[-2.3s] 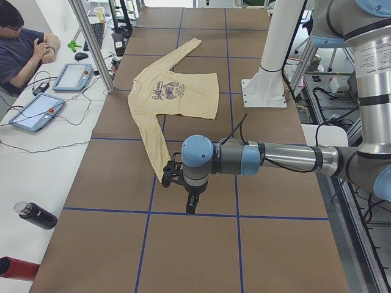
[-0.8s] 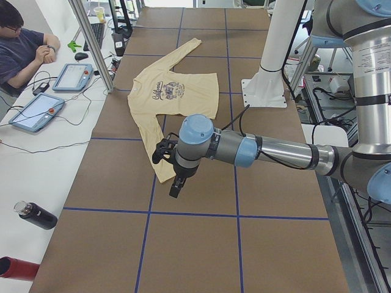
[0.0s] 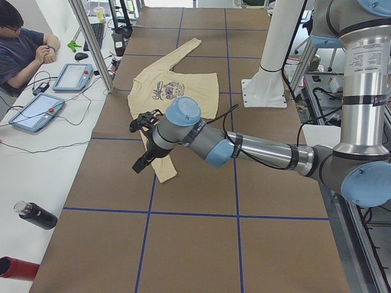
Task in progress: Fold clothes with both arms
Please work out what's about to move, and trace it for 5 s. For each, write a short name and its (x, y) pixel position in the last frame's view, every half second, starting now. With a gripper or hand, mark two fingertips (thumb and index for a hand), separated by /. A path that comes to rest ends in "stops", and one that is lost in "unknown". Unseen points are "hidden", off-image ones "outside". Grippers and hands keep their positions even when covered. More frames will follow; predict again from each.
robot's left gripper: (136, 170)/(153, 156) (129, 168)/(146, 154) (131, 170)/(149, 156) (132, 172)/(150, 158) (133, 173)/(151, 159) stops
robot's right gripper: (194, 1)/outside (192, 6)/(189, 2) (192, 24)/(191, 19) (193, 32)/(192, 27) (194, 36)/(193, 32) (195, 40)/(194, 36) (196, 41)/(195, 37) (195, 40)/(195, 39) (194, 39)/(194, 39) (188, 30)/(188, 30) (171, 32)/(171, 32)

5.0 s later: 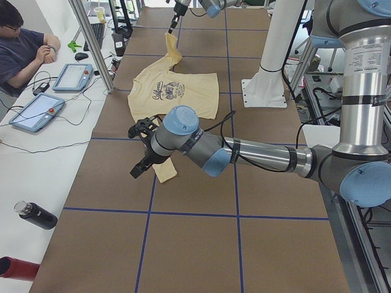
robot's left gripper: (136, 175)/(153, 161) (135, 175)/(153, 161) (135, 175)/(153, 161) (136, 175)/(153, 161) (137, 175)/(154, 161) (139, 165)/(157, 153) (148, 161)/(163, 149) (150, 168)/(162, 155) (159, 173)/(166, 159) (164, 175)/(171, 162) (168, 174)/(175, 164)
robot's right gripper: (170, 33)/(170, 33) (155, 47)/(155, 47) (142, 66)/(142, 66) (142, 74)/(143, 74) (138, 74)/(146, 69) (144, 64)/(153, 56) (155, 51)/(160, 44) (174, 29)/(174, 22) (185, 14)/(183, 9) (192, 10)/(190, 5) (192, 10)/(190, 5)

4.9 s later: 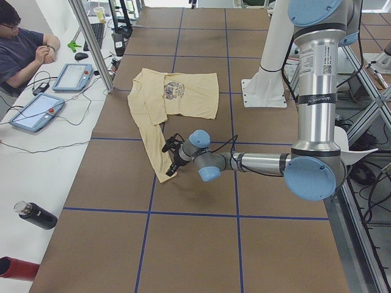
yellow long-sleeve shirt: (169, 104) (169, 104) (169, 104) (169, 104) (169, 104) (169, 104) (169, 104) (169, 104) (169, 102) (170, 99) (171, 96)
human hand on the left: (45, 46)/(50, 49) (45, 46)/(50, 49) (48, 50)/(54, 55) (55, 54)/(61, 60) (70, 54)/(77, 60) (67, 52)/(73, 58) (63, 50)/(68, 56) stops
human hand on the right: (47, 53)/(44, 60) (47, 53)/(44, 60) (43, 54)/(42, 60) (40, 54)/(40, 60) outside outside (41, 60)/(45, 64) stops
robot's left gripper: (167, 175)/(175, 163) (169, 174)/(174, 168) (171, 176)/(176, 170) (172, 175)/(175, 171) (172, 175)/(175, 171) (173, 174)/(176, 170) (174, 172)/(176, 171) (176, 161)/(176, 160) (166, 130)/(166, 130) (156, 86)/(156, 85) (155, 62)/(155, 62)

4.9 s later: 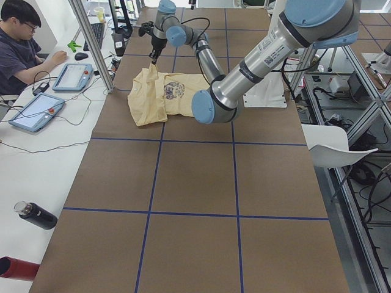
robot's left gripper: (154, 66)/(154, 66) (162, 57)/(162, 57) (166, 52)/(165, 49) (166, 59)/(168, 50) (174, 79)/(178, 70) (185, 98)/(191, 87) (198, 112)/(201, 100) (213, 118)/(214, 106) (213, 117)/(213, 109) (212, 118)/(213, 112) (212, 119)/(213, 114)
robot's right gripper: (192, 10)/(190, 5) (192, 10)/(190, 5) (192, 10)/(190, 5) (191, 10)/(189, 5) (189, 20)/(188, 16) (197, 39)/(198, 34) (206, 50)/(207, 44) (208, 54)/(209, 48) stops

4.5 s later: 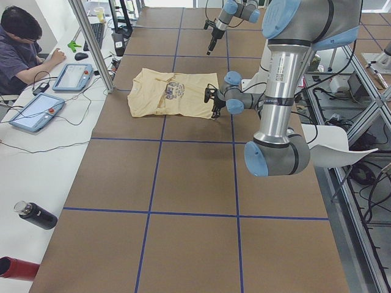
robot's left gripper: (212, 118)/(213, 112) (212, 119)/(213, 114) (212, 119)/(213, 115) (213, 117)/(213, 117) (213, 116)/(213, 116) (213, 115)/(213, 115) (213, 115)/(213, 115) (213, 115)/(213, 115) (213, 115)/(213, 115) (213, 115)/(213, 115) (218, 103)/(218, 103)
robot's right gripper: (208, 55)/(209, 49) (208, 56)/(209, 50) (208, 56)/(209, 50) (208, 57)/(210, 51) (210, 66)/(211, 60) (212, 74)/(213, 69) (211, 75)/(212, 72) (212, 75)/(212, 72) (213, 76)/(213, 73) (213, 74)/(213, 74) (215, 64)/(215, 64)

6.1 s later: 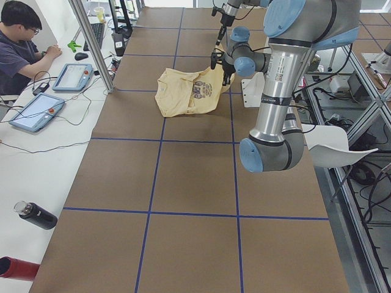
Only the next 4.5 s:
yellow long-sleeve shirt: (192, 90) (186, 90) (180, 91) stops
robot's left gripper: (219, 86)/(219, 86) (192, 89)/(192, 89) (172, 91)/(172, 91) (159, 105)/(159, 105) (155, 110)/(157, 105) (167, 112)/(173, 101) (187, 113)/(192, 101) (193, 114)/(197, 105) (197, 114)/(199, 107) (197, 110)/(198, 110)
robot's right gripper: (213, 47)/(213, 47) (193, 45)/(193, 45) (179, 46)/(179, 46) (166, 59)/(166, 59) (161, 62)/(163, 58) (166, 56)/(168, 50) stops

